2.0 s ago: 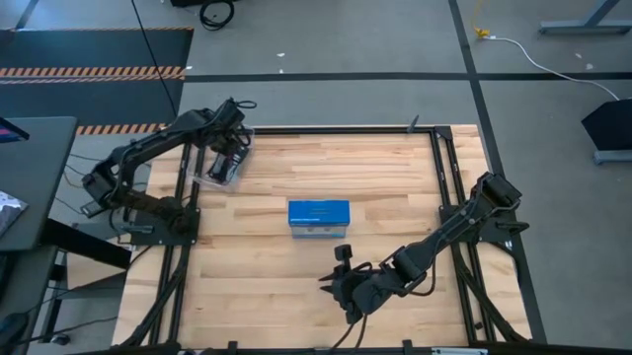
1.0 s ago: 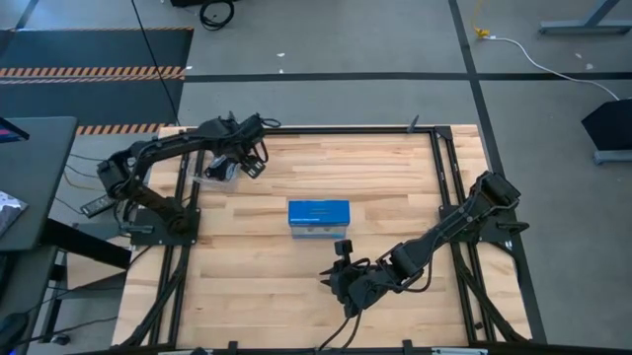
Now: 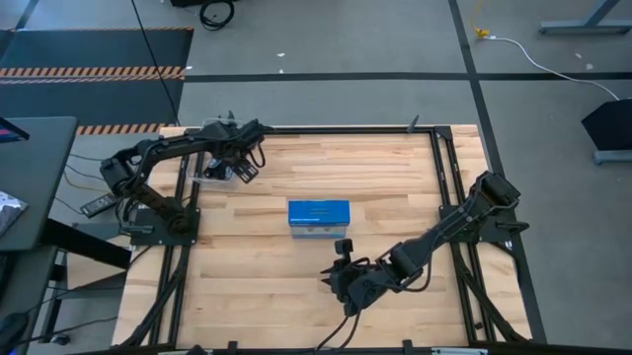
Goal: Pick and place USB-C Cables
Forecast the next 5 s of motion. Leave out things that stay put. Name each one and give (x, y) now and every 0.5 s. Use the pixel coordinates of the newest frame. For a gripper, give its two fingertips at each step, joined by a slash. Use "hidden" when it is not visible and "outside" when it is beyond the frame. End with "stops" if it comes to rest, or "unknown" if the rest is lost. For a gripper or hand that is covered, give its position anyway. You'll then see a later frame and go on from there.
clear plastic container: (216, 154) (219, 154) (225, 154) (229, 154) stops
bundled black cable: (216, 159) (219, 158) (225, 157) (228, 156) stops
robot's left gripper: (232, 159)/(238, 166) (237, 168)/(238, 170) (231, 172)/(231, 172) (231, 174)/(231, 174) (228, 172)/(230, 174) (228, 173)/(231, 176) (223, 170)/(226, 172) (255, 159)/(257, 162) (280, 145)/(281, 148) (272, 141)/(273, 143) (266, 139)/(268, 142)

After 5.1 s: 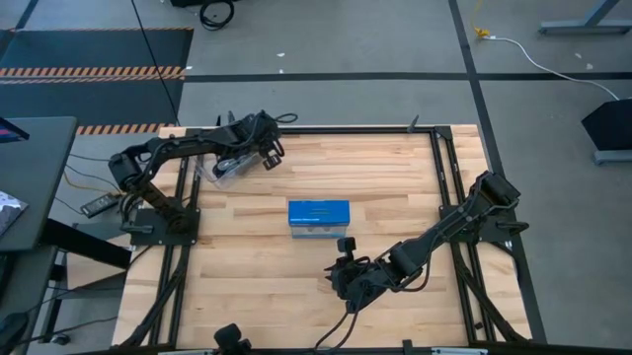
robot's left gripper: (266, 140)/(267, 142) (267, 146)/(268, 148) (270, 160)/(271, 163) (282, 214)/(282, 215) (268, 218)/(268, 218) (254, 213)/(254, 213) (255, 209)/(255, 209) stops
robot's right gripper: (327, 278)/(326, 271) (327, 278)/(326, 271) (324, 274)/(323, 268) (330, 242)/(331, 236) (368, 218)/(368, 218) (383, 212)/(383, 212) (388, 204)/(388, 204) (393, 206)/(393, 206) (398, 210)/(398, 210) (395, 206)/(395, 206) (396, 197)/(396, 196)

